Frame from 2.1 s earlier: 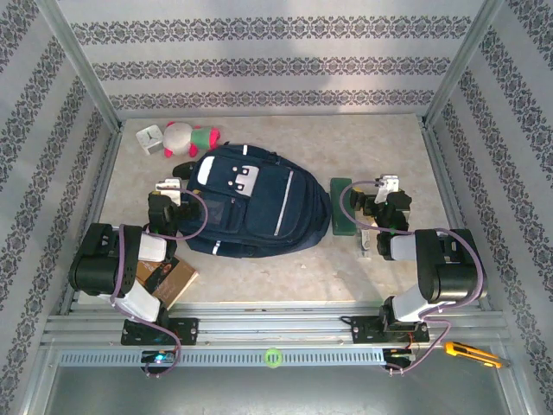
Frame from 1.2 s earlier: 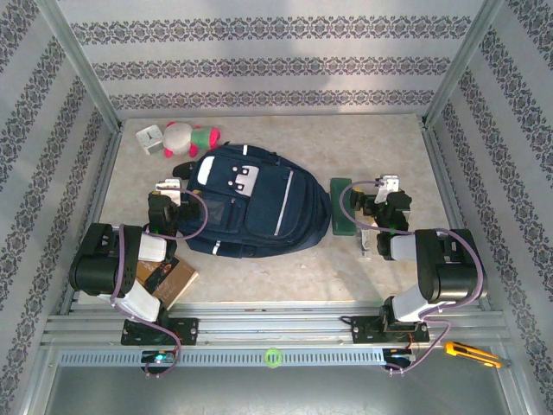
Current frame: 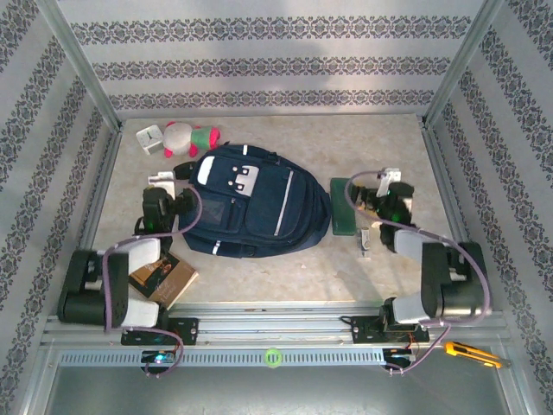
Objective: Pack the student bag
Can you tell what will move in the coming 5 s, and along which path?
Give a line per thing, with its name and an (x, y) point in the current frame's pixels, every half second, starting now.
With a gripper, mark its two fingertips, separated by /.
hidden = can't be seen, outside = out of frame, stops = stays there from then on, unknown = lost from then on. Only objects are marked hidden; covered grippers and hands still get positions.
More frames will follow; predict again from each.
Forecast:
robot's left gripper: (160, 187)/(186, 186) (178, 195)/(195, 188) (194, 234)/(204, 226) (205, 219)/(212, 214) (213, 187)/(222, 181) (213, 174)/(229, 170) (259, 220)/(268, 240) (265, 224)/(267, 230) (257, 203)/(257, 203) (257, 210)/(257, 210) (259, 212)/(259, 212)
robot's right gripper: (359, 185)/(388, 186) (302, 155)/(328, 150) (299, 196)/(313, 194) (303, 228)/(317, 228) (283, 232)/(297, 236) (277, 228)/(292, 233) (315, 219)/(326, 227) (313, 222)/(325, 230) (307, 207)/(318, 216) (293, 205)/(300, 217) (289, 206)/(292, 213)

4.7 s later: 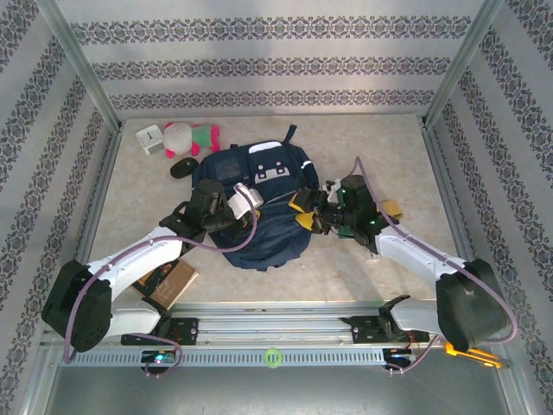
navy blue backpack: (255, 202) (253, 203) (252, 203) (252, 202) (250, 203) (246, 205) stops
robot's left gripper: (258, 211)/(258, 212) (258, 210)/(260, 214) (271, 195)/(284, 220) (270, 202)/(280, 218) (260, 203)/(261, 204) (248, 201)/(248, 202) (239, 191)/(239, 192) (238, 194)/(238, 195) (233, 190)/(234, 191) (242, 195)/(242, 197) (239, 188)/(240, 189)
robot's right gripper: (289, 203)/(296, 217) (291, 208)/(291, 208) (289, 209)/(289, 209) (288, 207)/(288, 207) (308, 181)/(314, 185) (307, 191)/(313, 188) (304, 202)/(311, 200) (292, 199)/(298, 196) (296, 200)/(296, 200) (294, 212)/(294, 212) (297, 212)/(297, 212)

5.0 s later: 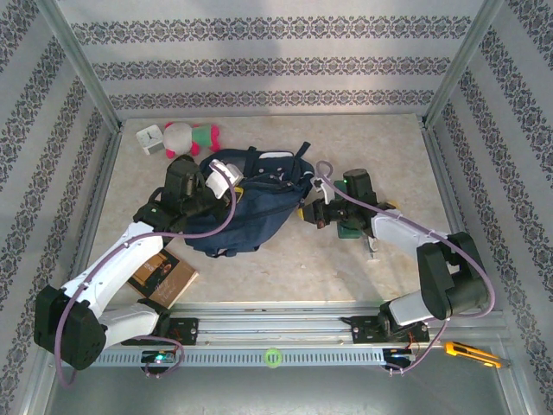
robot's left gripper: (239, 188)/(240, 189) (242, 187)/(243, 188) (249, 188)/(250, 189) (258, 196)/(260, 197) (259, 192)/(260, 193) (263, 196)/(264, 197) (251, 194)/(252, 194) (252, 204)/(253, 205) stops
robot's right gripper: (297, 212)/(297, 212) (289, 218)/(289, 218) (289, 219)/(289, 219) (294, 215)/(294, 215) (288, 215)/(288, 215) (283, 212)/(284, 213) (311, 206)/(318, 209) (299, 220)/(305, 218) (292, 226)/(297, 221) (292, 219)/(292, 219) (298, 217)/(303, 213)

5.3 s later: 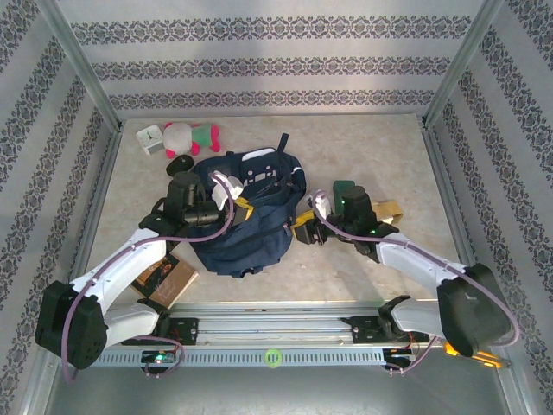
navy blue backpack: (243, 211) (242, 211) (233, 212) (227, 216) (220, 226) (219, 229) (224, 227) (228, 226) (232, 224) (230, 222) (232, 227)
brown book: (158, 273) (158, 273) (158, 273) (158, 273) (150, 273) (145, 273) stops
robot's left gripper: (251, 207)/(252, 208) (251, 206)/(252, 207) (248, 207)/(249, 208) (248, 194)/(260, 212) (252, 214)/(263, 232) (254, 235)/(254, 235) (252, 239)/(252, 239) (254, 244)/(254, 244) (245, 230)/(255, 255) (264, 233)/(269, 242) (257, 245)/(257, 246)
robot's right gripper: (291, 228)/(297, 221) (285, 220)/(285, 220) (296, 208)/(296, 208) (282, 216)/(282, 216) (269, 233)/(269, 233) (268, 240)/(268, 240) (268, 240)/(268, 240) (285, 219)/(285, 219) (287, 203)/(287, 203) (283, 200)/(283, 200) (296, 204)/(296, 204)

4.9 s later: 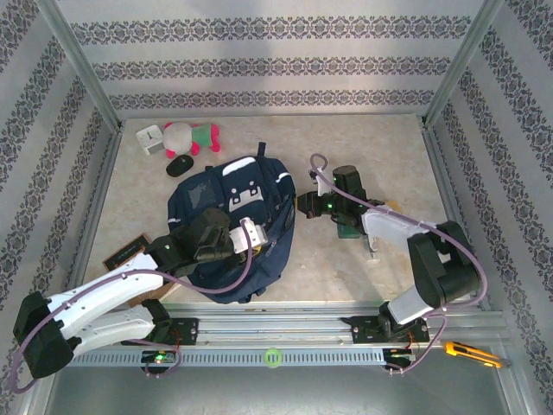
navy blue backpack: (232, 227) (232, 229) (237, 227) (239, 226) (239, 225) (240, 225) (246, 217) (254, 210) (253, 209) (251, 212) (251, 213)
robot's left gripper: (258, 244)/(258, 245) (261, 239)/(261, 240) (275, 225)/(276, 226) (278, 223)/(279, 223) (279, 222)/(280, 222) (279, 222)/(280, 222) (285, 206)/(286, 206) (300, 196)/(301, 196) (276, 196)/(277, 196) (274, 214)/(275, 215) (269, 211)/(272, 218)
robot's right gripper: (296, 200)/(296, 200) (301, 197)/(311, 195) (293, 231)/(303, 232) (288, 227)/(299, 229) (293, 224)/(295, 224) (297, 223)/(297, 223) (294, 220)/(294, 220) (308, 213)/(308, 213) (314, 212)/(325, 216) (293, 209)/(305, 219) (294, 218)/(294, 218)

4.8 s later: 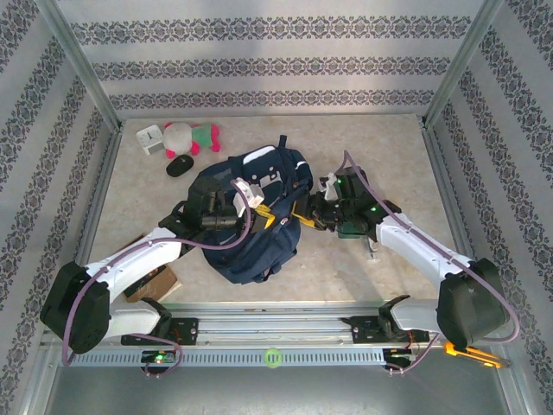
robot's left gripper: (273, 215)/(273, 216) (254, 201)/(263, 209) (258, 233)/(274, 237) (241, 232)/(259, 246) (250, 244)/(250, 244) (250, 243)/(250, 244) (252, 243)/(252, 243) (253, 213)/(261, 232) (251, 232)/(265, 241) (252, 231)/(265, 237) (250, 246)/(264, 252)
robot's right gripper: (291, 212)/(297, 218) (293, 217)/(293, 217) (290, 219)/(290, 219) (291, 219)/(291, 219) (289, 213)/(296, 220) (291, 216)/(300, 229) (284, 216)/(286, 218) (278, 211)/(278, 211) (273, 209)/(273, 209) (274, 207)/(274, 207) (271, 204)/(271, 204)

